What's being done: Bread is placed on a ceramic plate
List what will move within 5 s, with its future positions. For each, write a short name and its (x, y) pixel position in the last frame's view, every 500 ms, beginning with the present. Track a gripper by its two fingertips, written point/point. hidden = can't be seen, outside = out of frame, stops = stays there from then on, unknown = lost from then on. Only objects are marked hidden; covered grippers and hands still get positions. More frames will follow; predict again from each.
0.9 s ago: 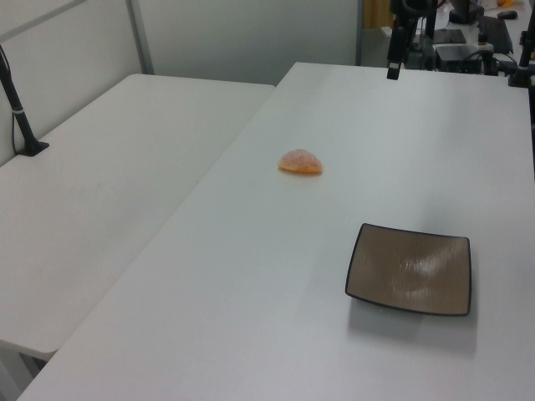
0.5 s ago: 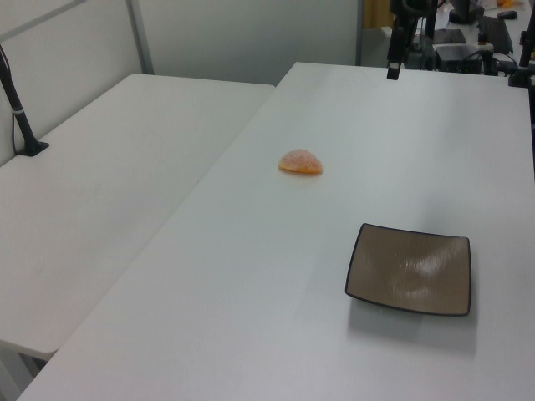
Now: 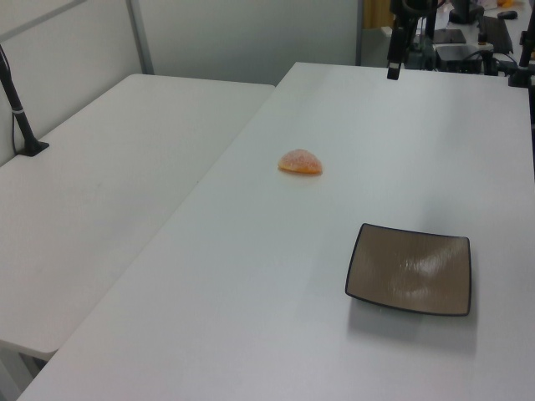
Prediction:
sugared bread: (300, 162) (300, 162) (300, 162) (300, 162) (300, 162) (300, 162) (300, 162) (300, 162) (301, 162) (296, 140) (314, 102)
gripper: (401, 63)/(392, 79) (402, 71)/(393, 87) (389, 78)/(381, 95) (347, 79)/(336, 95) (317, 93)/(304, 110) (307, 115)/(295, 132) (305, 138)/(293, 156) (307, 149)/(296, 168) (304, 156)/(297, 168) (298, 137)/(293, 146) (317, 100)/(312, 108)

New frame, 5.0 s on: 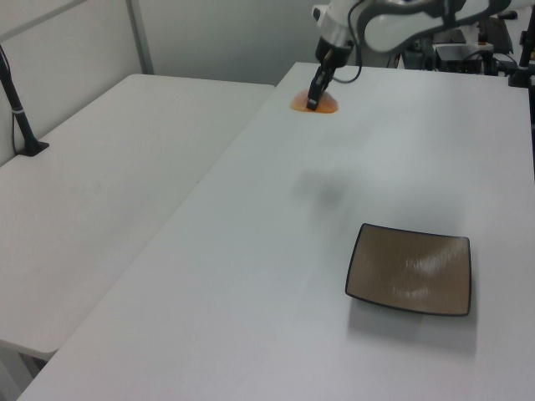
sugared bread: (314, 102) (363, 91) (401, 97) (423, 137) (422, 211) (413, 251) (408, 266) stops
gripper: (318, 99)/(312, 108) (366, 78)/(361, 87) (405, 91)/(404, 101) (417, 131)/(421, 142) (419, 209)/(421, 225) (410, 243)/(410, 261) (407, 257)/(406, 278) (408, 234)/(403, 268) (412, 153)/(399, 184) (401, 100)/(381, 123) (408, 63)/(390, 80)

